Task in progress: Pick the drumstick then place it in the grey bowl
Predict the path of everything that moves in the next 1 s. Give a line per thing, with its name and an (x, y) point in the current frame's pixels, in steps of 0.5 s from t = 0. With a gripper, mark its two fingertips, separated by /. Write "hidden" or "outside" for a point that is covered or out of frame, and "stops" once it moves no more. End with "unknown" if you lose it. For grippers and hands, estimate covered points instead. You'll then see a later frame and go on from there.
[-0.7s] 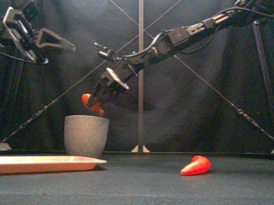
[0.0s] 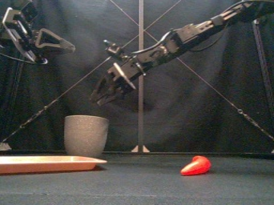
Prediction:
right gripper: (91, 100)/(99, 104) (132, 72)/(137, 80) (154, 68)/(157, 76)

